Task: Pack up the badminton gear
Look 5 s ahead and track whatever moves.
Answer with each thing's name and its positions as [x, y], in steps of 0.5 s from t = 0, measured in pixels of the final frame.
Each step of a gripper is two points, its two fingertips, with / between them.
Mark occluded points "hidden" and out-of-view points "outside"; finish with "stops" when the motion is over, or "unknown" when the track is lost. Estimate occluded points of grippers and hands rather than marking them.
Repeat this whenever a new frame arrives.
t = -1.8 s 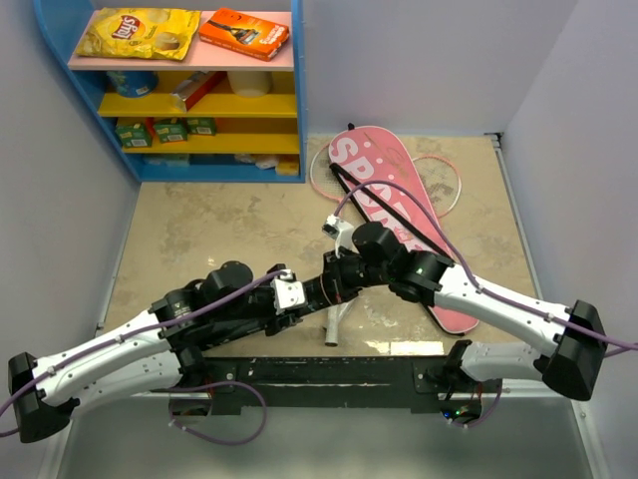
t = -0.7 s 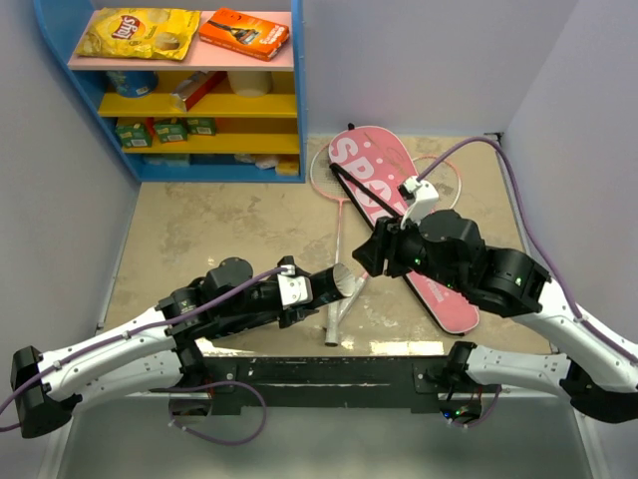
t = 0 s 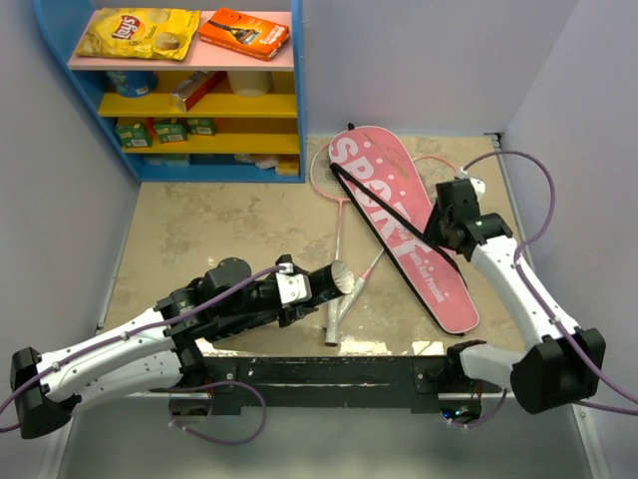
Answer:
translucent tube lid: hidden hidden hidden hidden hidden hidden hidden hidden hidden [374, 256] [354, 269]
robot's right gripper: [430, 234]/[444, 239] [465, 238]/[476, 245] [463, 235]/[472, 242] [463, 236]/[468, 239] [462, 236]/[467, 240] [464, 238]/[464, 238] [464, 214]/[464, 214] [429, 207]/[429, 207] [392, 235]/[392, 235] [371, 258]/[371, 258] [352, 268]/[352, 268]

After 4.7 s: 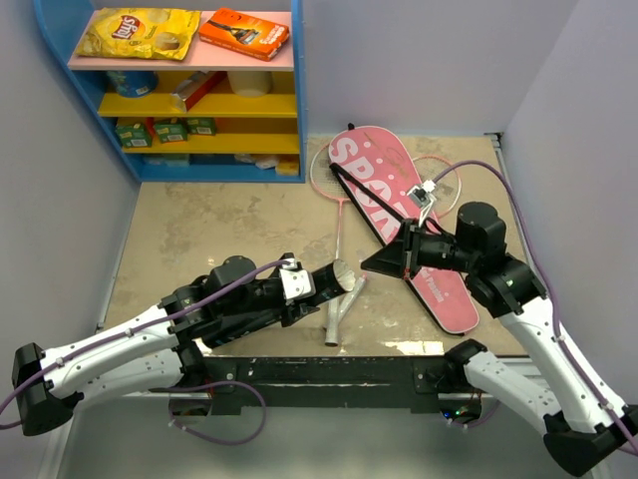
black shuttlecock tube: [274, 306] [274, 306] [273, 307] [269, 309] [265, 311] [263, 313] [264, 312] [265, 309] [264, 297] [241, 258] [200, 250]
translucent tube lid: [365, 264] [347, 273] [341, 276] [337, 278] [332, 282] [328, 285] [329, 283] [330, 277] [329, 258] [313, 207] hidden
robot's left gripper: [312, 276]/[320, 306] [312, 276]/[320, 306] [311, 276]/[318, 307] [306, 279]/[313, 309] [301, 281]/[309, 312] [296, 284]/[304, 314] [301, 281]/[309, 312] [298, 281]/[307, 311] [299, 263]/[312, 291] [261, 199]/[282, 218] [205, 212]/[227, 225]
robot's right gripper: [362, 263]/[362, 263] [347, 272]/[347, 272] [334, 277]/[334, 277] [326, 282]/[328, 281] [318, 280]/[322, 277] [317, 276]/[323, 275] [330, 283]/[335, 282] [330, 283]/[330, 283] [339, 268]/[339, 268] [376, 236]/[379, 235] [375, 250]/[380, 248]

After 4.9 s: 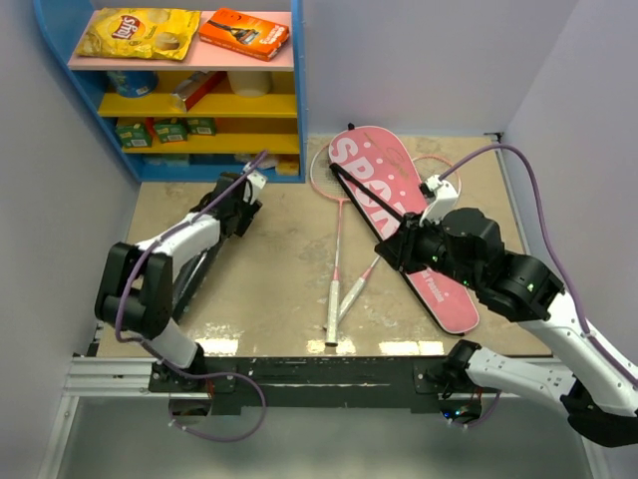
black shuttlecock tube: [206, 249] [171, 251] [141, 255] [127, 256] [113, 257] [107, 257] stops
translucent tube lid: hidden hidden [159, 189] [147, 190] [133, 191] [128, 192] stops
pink racket bag: [402, 220] [402, 220] [402, 220] [402, 220] [402, 220] [402, 220] [403, 218] [398, 209] [389, 195] [379, 168] [363, 171]
robot's left gripper: [215, 208]/[236, 222] [167, 214]/[194, 224] [181, 173]/[217, 183] [262, 229]/[291, 241] [270, 236]/[298, 252] [274, 248]/[300, 266] [275, 247]/[300, 265] [272, 246]/[298, 263] [270, 245]/[297, 262] [269, 242]/[295, 260] [266, 238]/[293, 256]
robot's right gripper: [376, 246]/[381, 245] [370, 261]/[382, 258] [361, 258]/[376, 255] [383, 235]/[400, 236] [373, 239]/[391, 235] [366, 231]/[383, 226] [372, 227]/[387, 222] [388, 223]/[388, 223] [393, 199]/[393, 199] [386, 167]/[386, 167] [372, 157]/[372, 157]

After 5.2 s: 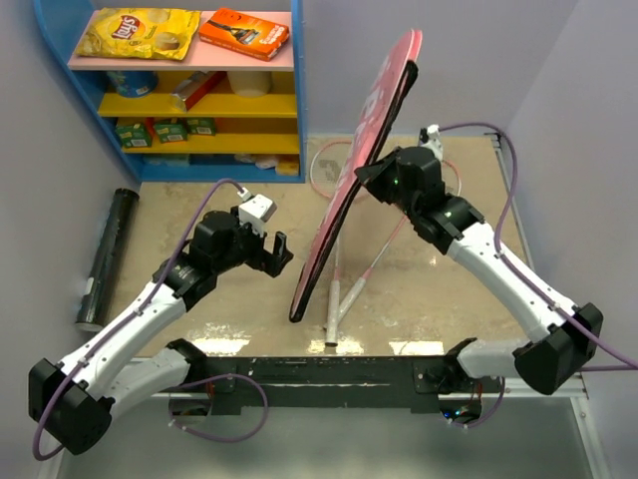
pink racket bag: [357, 172] [333, 209] [326, 219] [325, 218] [325, 217] [324, 217] [323, 216] [322, 215] [326, 205] [330, 195] [329, 194]
robot's left gripper: [263, 236]/[292, 254] [263, 238]/[291, 255] [278, 251]/[305, 270] [289, 263]/[317, 285] [280, 262]/[309, 282] [296, 271]/[301, 274] [300, 274]/[300, 275] [288, 259]/[289, 259] [296, 237]/[297, 237] [287, 210]/[288, 210] [285, 202]/[286, 202]
robot's right gripper: [359, 171]/[359, 171] [335, 204]/[335, 204] [350, 230]/[350, 230] [346, 224]/[346, 224] [345, 224]/[345, 224] [343, 223]/[343, 223] [342, 225]/[342, 225] [350, 208]/[365, 214] [378, 228]/[395, 232] [362, 240]/[376, 244] [342, 245]/[355, 247]

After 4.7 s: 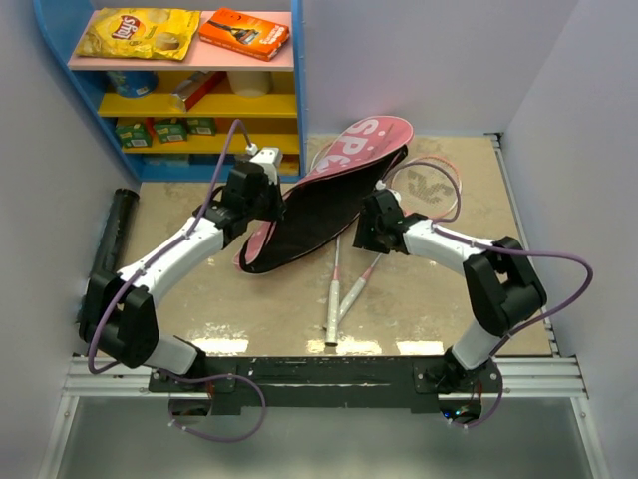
pink racket bag: [329, 194] [329, 194] [330, 194] [331, 192] [333, 191] [340, 190] [352, 188] [360, 185] [357, 193] [341, 212] [328, 222]
pink badminton racket: [338, 237] [338, 237] [339, 237] [349, 239] [376, 243] [409, 253] [438, 264] [430, 287] [406, 281] [373, 260] [348, 246]
robot's left gripper: [284, 205]/[285, 205] [284, 202]/[285, 202] [285, 204]/[286, 204] [285, 206]/[286, 206] [286, 209]/[286, 209] [292, 218]/[293, 218] [306, 208]/[307, 208] [315, 200]/[316, 200] [316, 217]/[317, 217] [306, 240]/[306, 240] [297, 266]/[298, 267]
robot's right gripper: [355, 244]/[369, 247] [339, 243]/[352, 245] [331, 245]/[343, 246] [342, 239]/[342, 239] [374, 241]/[374, 241] [409, 259]/[409, 259] [436, 266]/[436, 266] [428, 287]/[428, 287] [405, 284]/[405, 284] [371, 260]/[371, 260] [347, 243]/[348, 243]

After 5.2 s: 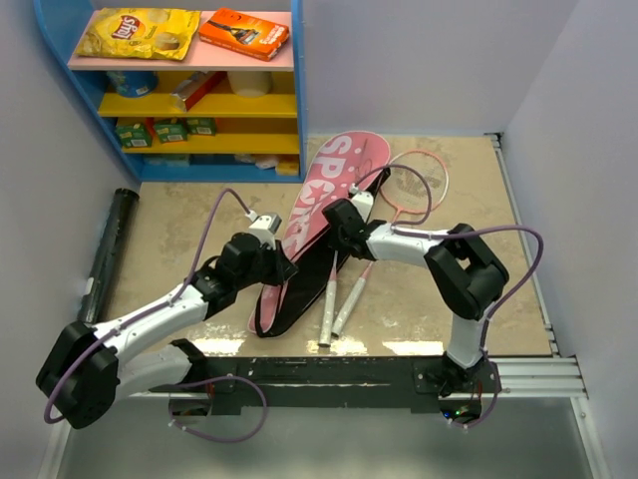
pink racket bag: [322, 226] [320, 225] [324, 223] [326, 223] [326, 223] [325, 224] [323, 228] [322, 229] [323, 222] [324, 214] [325, 210]
pink badminton racket: [337, 241] [338, 240] [338, 239] [338, 239] [337, 239] [336, 239] [335, 241] [329, 241] [328, 236] [327, 232] [326, 230]
robot's left gripper: [296, 269]/[297, 269] [299, 271]/[300, 271] [302, 276]/[303, 276] [307, 269]/[308, 269] [308, 268]/[309, 268] [307, 270]/[308, 270] [309, 281]/[309, 281] [309, 285]/[309, 285] [310, 280]/[310, 280] [311, 275]/[312, 275] [320, 278]/[321, 278]
robot's right gripper: [339, 239]/[339, 239] [337, 223]/[348, 227] [339, 248]/[351, 251] [332, 290]/[345, 292] [326, 298]/[338, 300] [326, 299]/[328, 299] [325, 298]/[329, 299] [315, 298]/[320, 299] [306, 293]/[310, 294] [300, 287]/[303, 288] [314, 289]/[318, 290]

